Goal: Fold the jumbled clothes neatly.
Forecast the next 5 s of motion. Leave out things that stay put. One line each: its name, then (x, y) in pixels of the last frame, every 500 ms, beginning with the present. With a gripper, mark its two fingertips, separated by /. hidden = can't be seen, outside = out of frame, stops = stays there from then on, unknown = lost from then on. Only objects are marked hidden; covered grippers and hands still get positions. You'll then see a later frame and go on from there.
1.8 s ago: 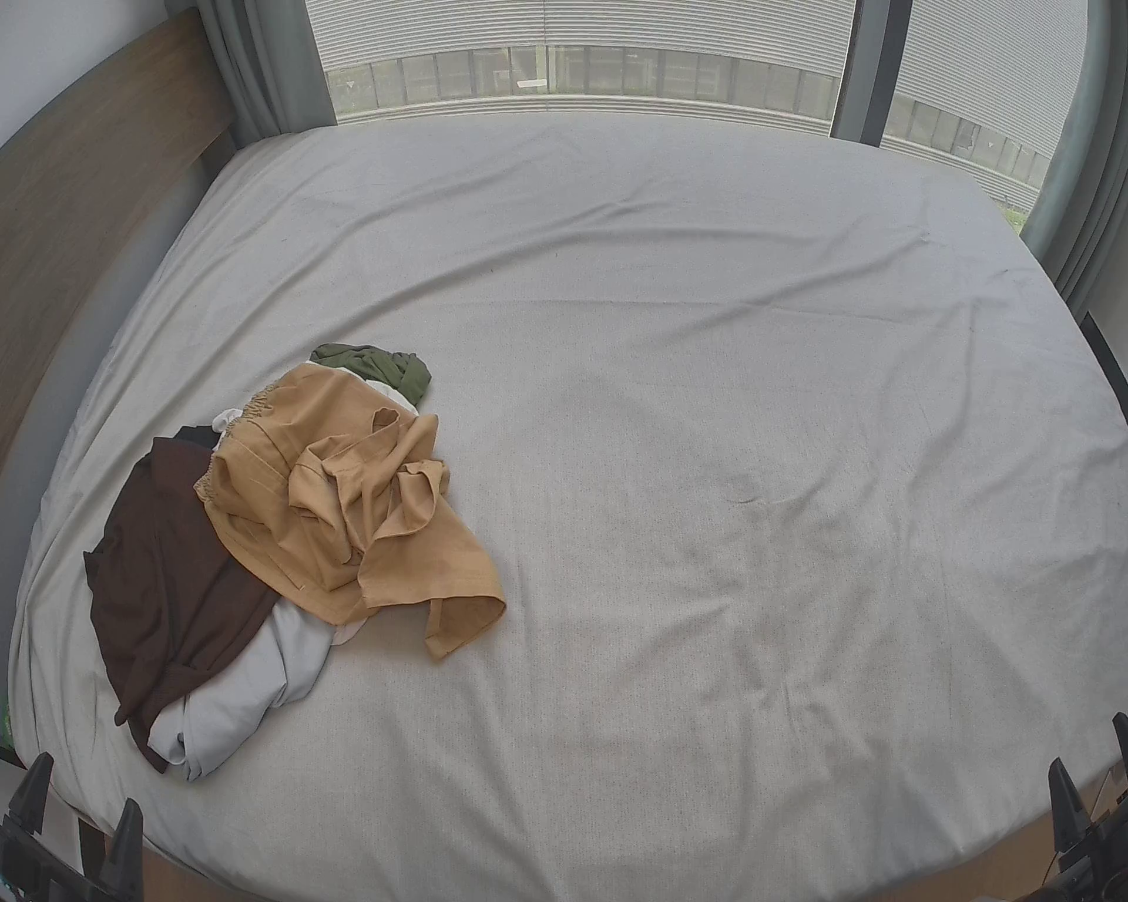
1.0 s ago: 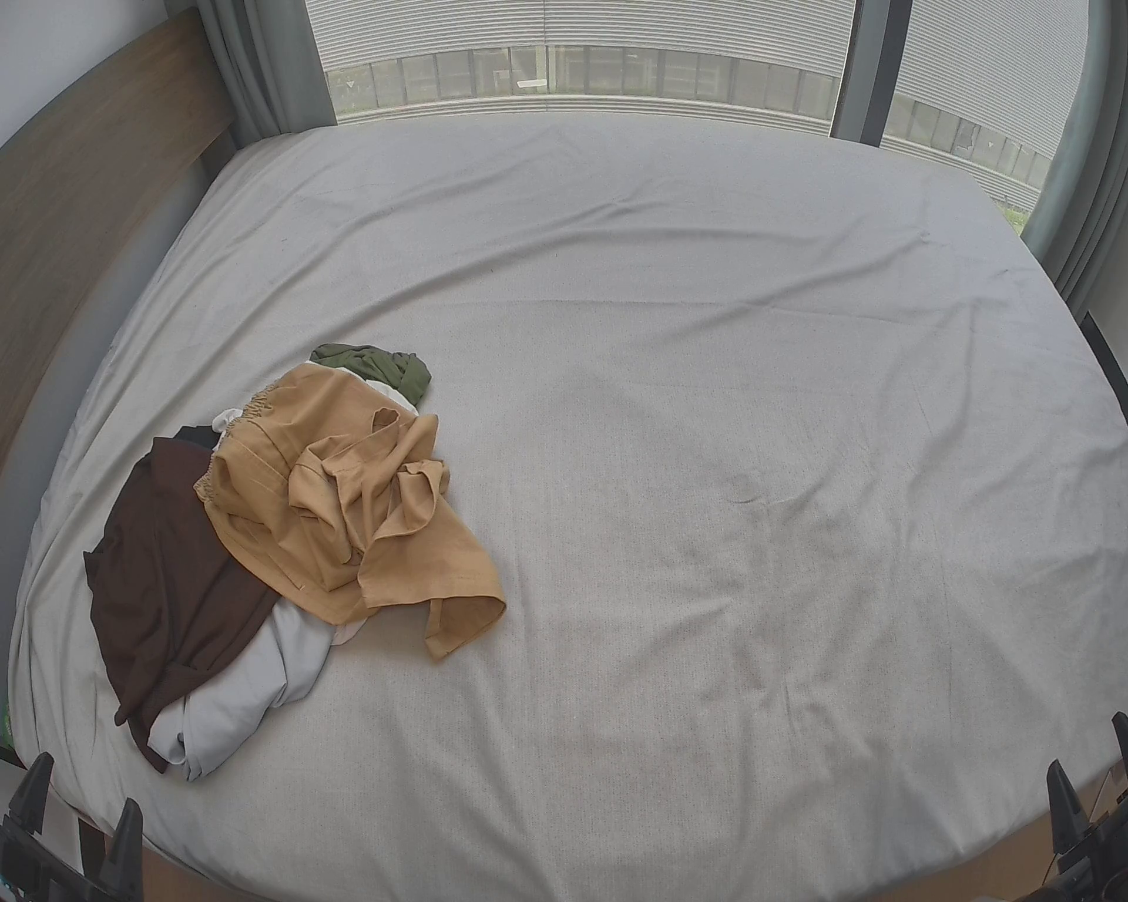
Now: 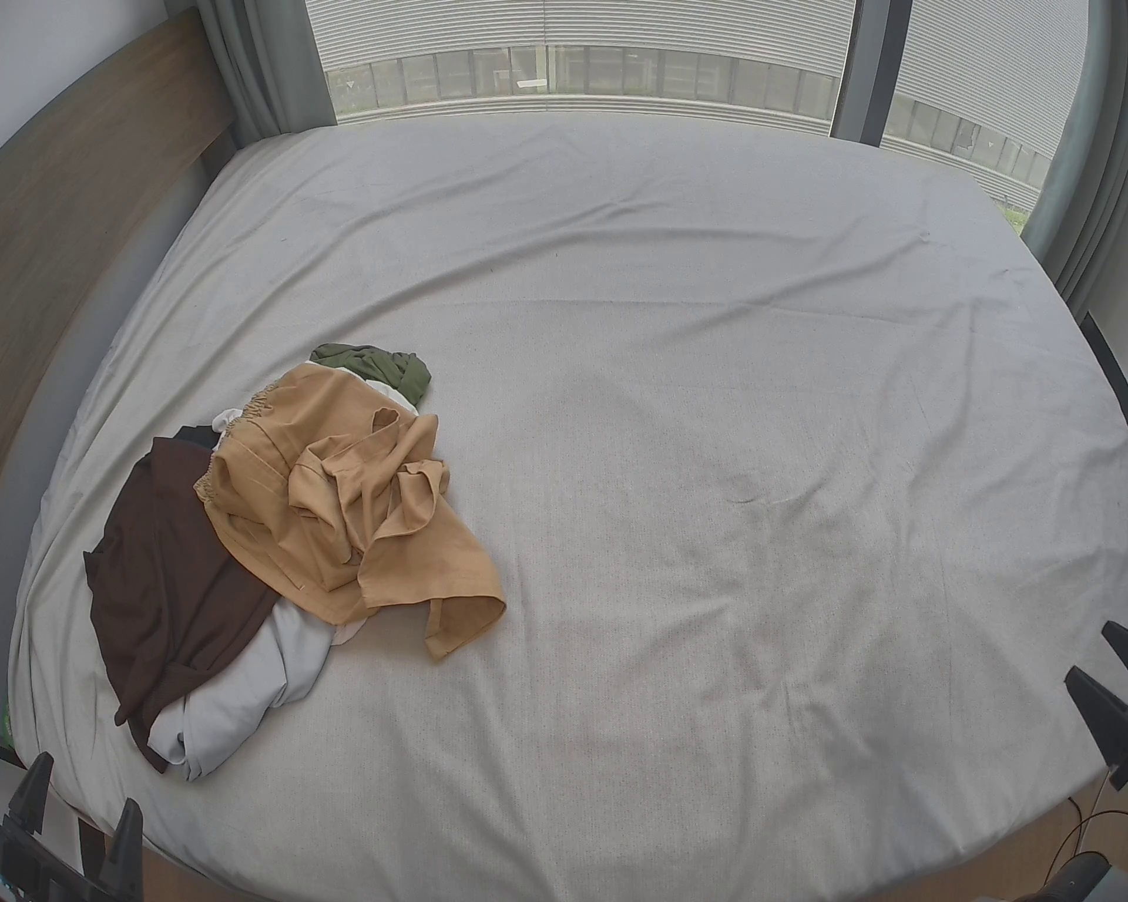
tan shorts: (346, 502) (346, 502) (346, 502) (346, 502) (346, 502) (346, 502) (345, 502) (344, 504) (356, 513) (383, 536) (411, 554)
robot's right gripper: (1072, 655)/(1104, 614) (929, 536)/(965, 516) (696, 508)/(761, 501) (578, 539)/(650, 534) (513, 567)/(585, 560) (461, 578)/(531, 574) (429, 588)/(499, 587) (466, 583)/(470, 583) (502, 604)/(505, 604) (549, 623)/(553, 623) (594, 662)/(598, 662)

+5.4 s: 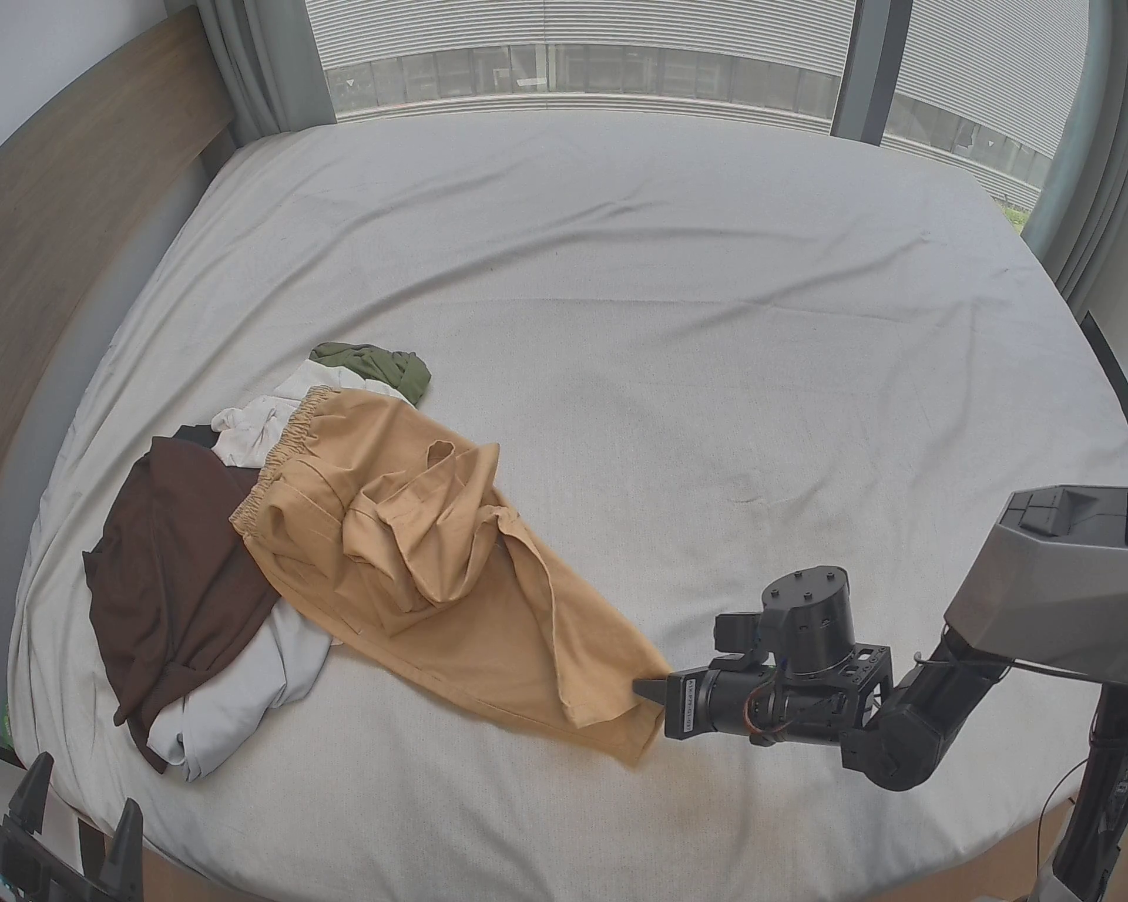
tan shorts: (434, 569) (479, 585) (518, 597) (556, 607) (593, 618) (603, 621) stops
robot's left gripper: (50, 754)/(131, 801) (50, 754)/(131, 801) (50, 754)/(131, 801) (50, 754)/(131, 801) (50, 754)/(131, 801) (50, 754)/(131, 801) (54, 755)/(136, 806) outside/(12, 712) (100, 438)/(115, 464) (282, 516)/(330, 539) (333, 551)/(386, 570)
robot's right gripper: (639, 679)/(643, 678) (700, 688)/(703, 687) (750, 692)/(754, 691) (803, 680)/(806, 680) (842, 670)/(845, 669) (850, 650)/(858, 650) (802, 580)/(862, 571) (728, 555)/(787, 539) (713, 544)/(766, 525) (719, 544)/(769, 528) (724, 539)/(774, 525)

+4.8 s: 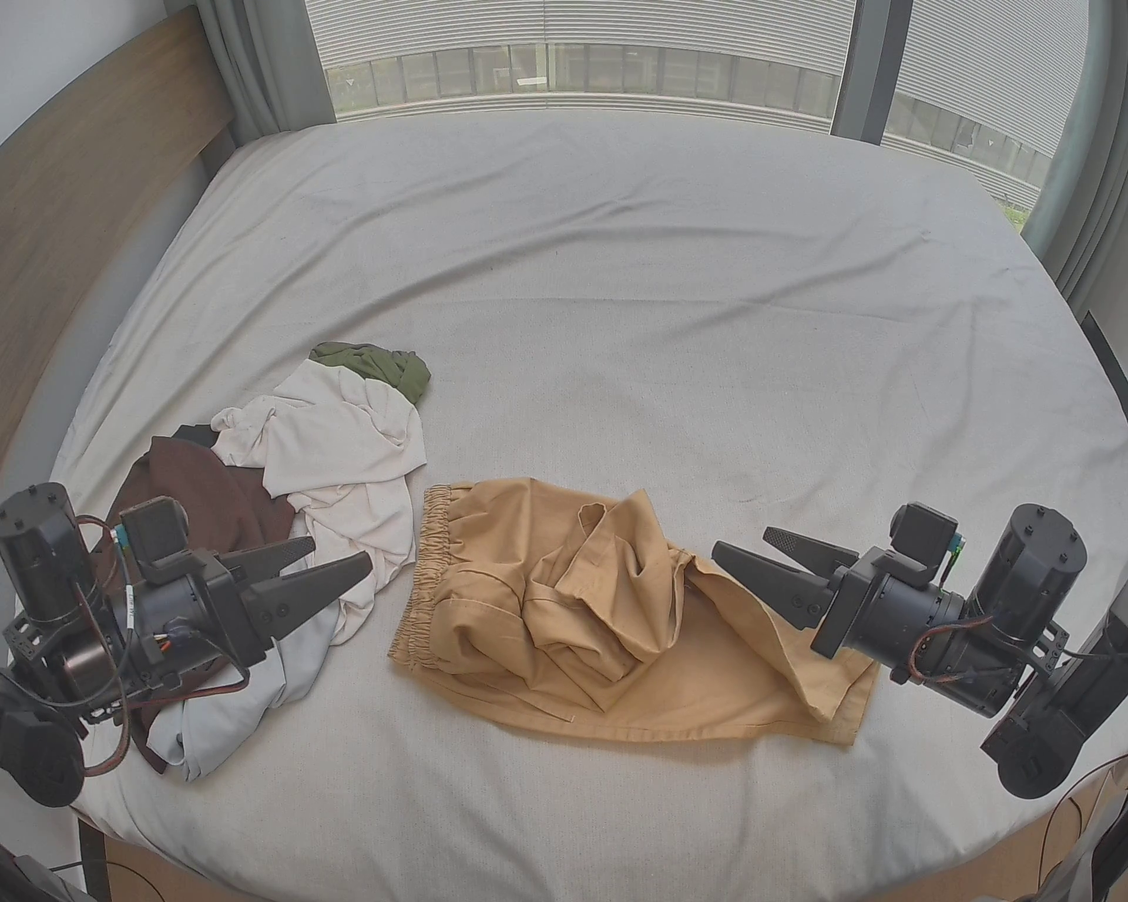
tan shorts: (608, 622) (608, 622) (608, 622) (608, 622) (609, 621) (610, 620) (610, 621) (611, 621) (609, 621) (601, 618) (588, 609)
robot's left gripper: (314, 540)/(367, 560) (368, 598)/(418, 604) (393, 626)/(446, 626) (431, 599)/(482, 587) (451, 577)/(498, 557) (473, 571)/(505, 559) (488, 580)/(493, 578) (481, 606)/(531, 591) (497, 599)/(500, 598) (432, 532)/(435, 531) (391, 489)/(393, 488)
robot's right gripper: (722, 541)/(772, 526) (726, 536)/(776, 523) (726, 535)/(776, 522) (724, 536)/(774, 522) (723, 538)/(773, 523) (723, 538)/(773, 524) (723, 538)/(773, 523) (723, 538)/(773, 523) (720, 541)/(770, 527) (679, 562)/(735, 540) (604, 570)/(668, 551)

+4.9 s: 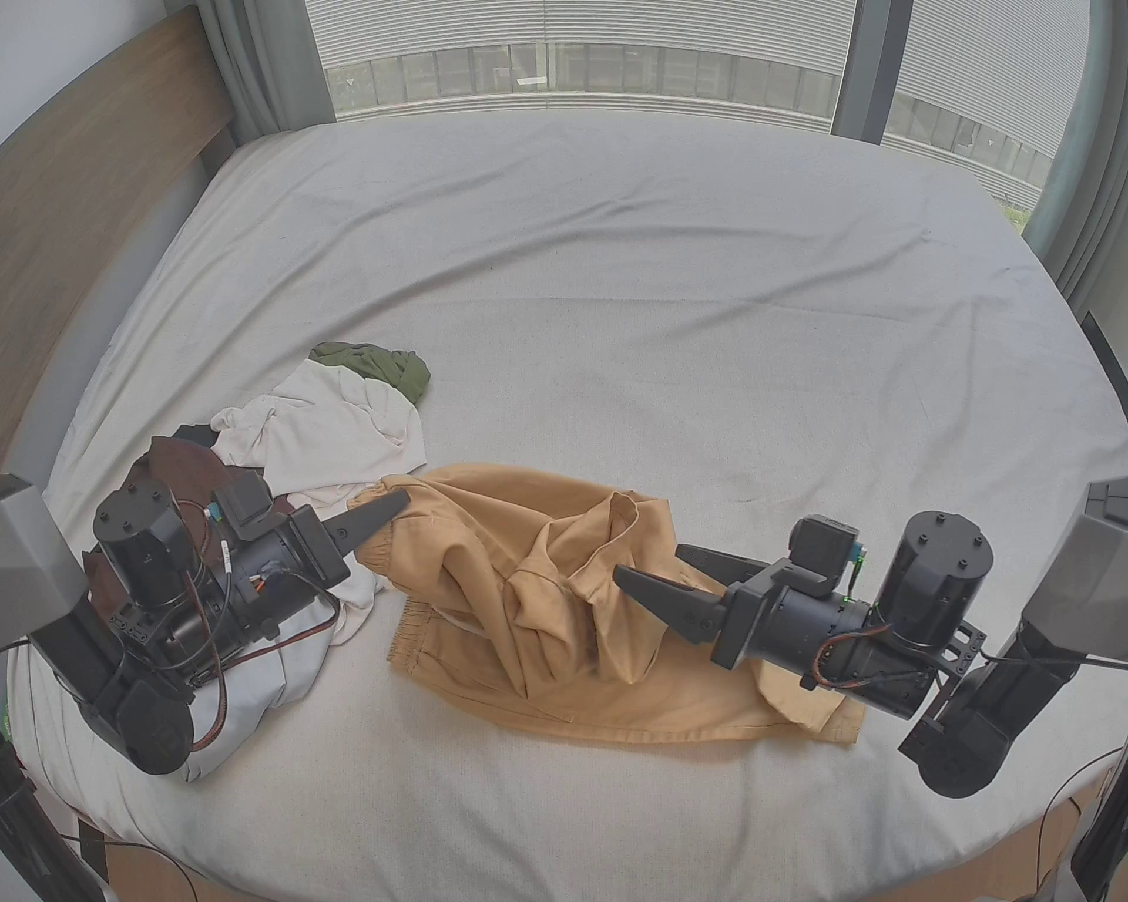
robot's left gripper: (396, 493)/(399, 491) (395, 498)/(397, 496) (410, 511)/(412, 510) (410, 509)/(412, 507) (412, 512)/(414, 511) (421, 524)/(423, 523) stops
robot's right gripper: (613, 567)/(676, 547) (576, 583)/(642, 563) (559, 614)/(626, 593) (568, 626)/(631, 608) (675, 598)/(679, 597) (734, 613)/(739, 612) (702, 560)/(765, 550) (653, 536)/(720, 518) (626, 632)/(694, 607) (598, 670)/(664, 649) (575, 669)/(639, 649)

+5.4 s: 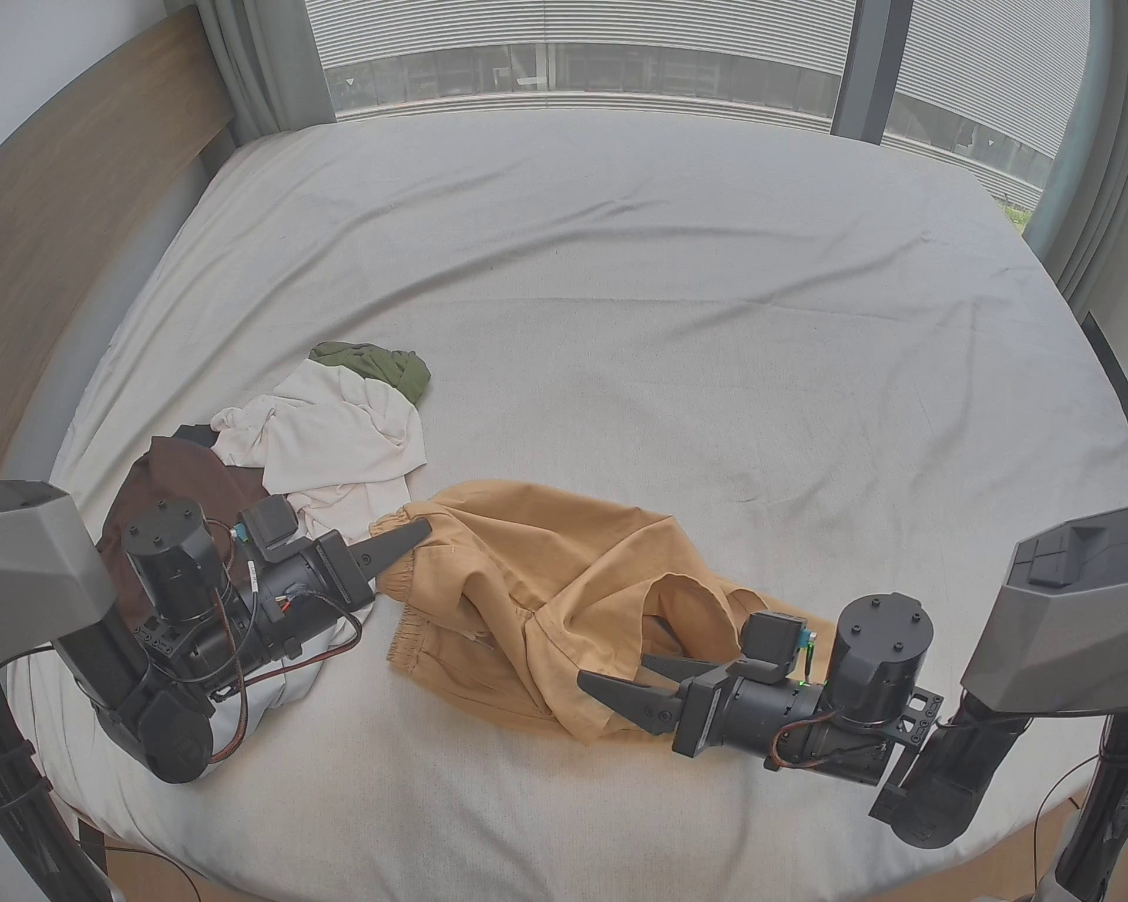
tan shorts: (606, 620) (606, 620) (606, 620) (606, 618) (606, 618) (608, 618) (604, 612) (607, 603) (610, 589) (615, 573) (623, 568)
robot's left gripper: (423, 526)/(426, 525) (423, 525)/(425, 523) (423, 525)/(425, 524) (425, 528)/(428, 527) (426, 528)/(428, 527) (426, 528)/(429, 526) (407, 503)/(409, 502) (381, 482)/(383, 481) (348, 465)/(350, 464) (327, 468)/(328, 467) (337, 467)/(338, 465)
robot's right gripper: (583, 676)/(646, 658) (570, 707)/(635, 689) (519, 708)/(586, 686) (514, 674)/(582, 653) (514, 660)/(564, 647) (570, 617)/(573, 616) (714, 562)/(716, 561) (796, 518)/(798, 517) (840, 465)/(842, 465) (861, 433)/(862, 433) (871, 415)/(872, 415)

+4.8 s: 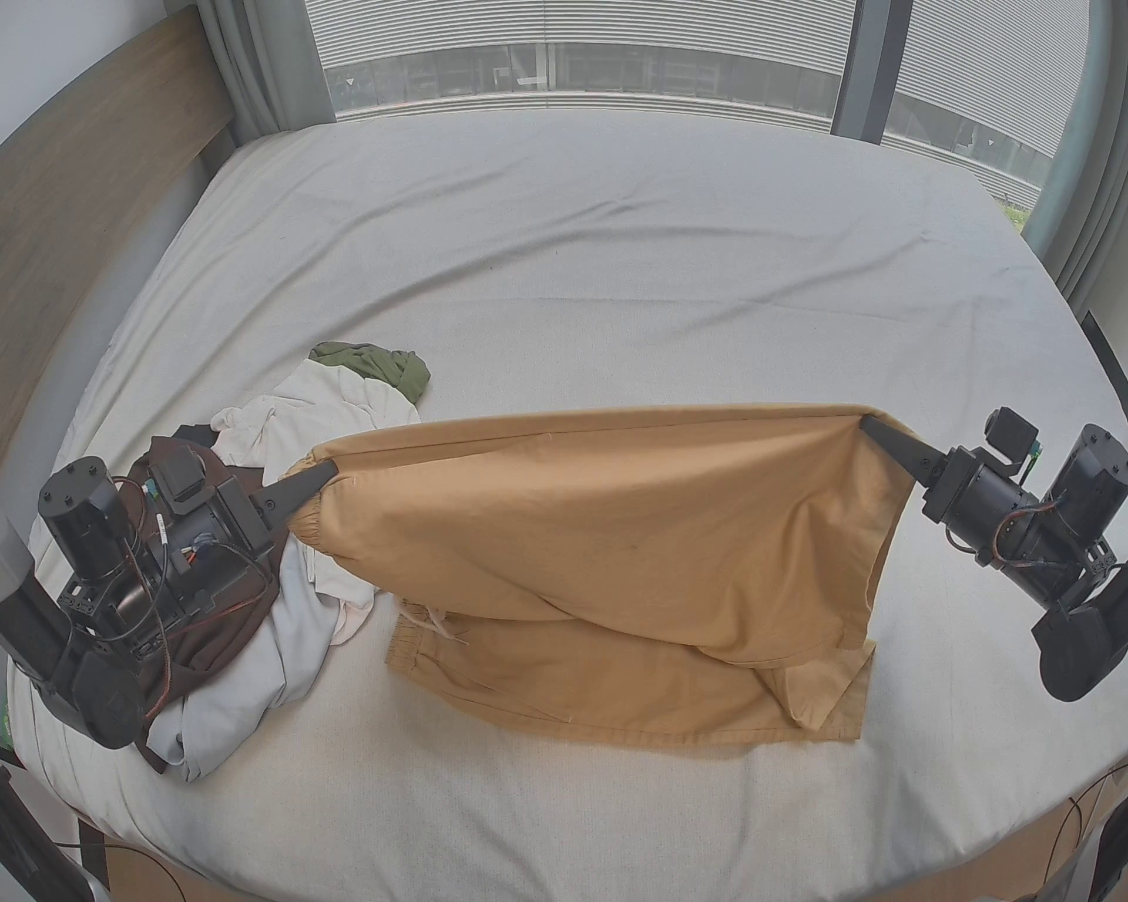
tan shorts: (620, 564) (626, 574) (631, 554) (631, 539) (629, 534) (629, 536) (626, 558) stops
robot's left gripper: (326, 467)/(328, 466) (362, 472)/(364, 471) (362, 427)/(364, 425) (385, 412)/(387, 410) (405, 377)/(408, 375) (412, 385)/(415, 383) (390, 402)/(436, 366) (376, 488)/(429, 461) (363, 566)/(426, 569) (363, 628)/(427, 637) (367, 642)/(430, 656)
robot's right gripper: (871, 413)/(873, 413) (859, 428)/(860, 428) (872, 371)/(873, 371) (859, 365)/(861, 366) (835, 347)/(837, 348) (820, 338)/(822, 339) (821, 338)/(850, 359) (827, 465)/(863, 472) (818, 578)/(857, 549) (810, 652)/(850, 610) (799, 702)/(840, 659)

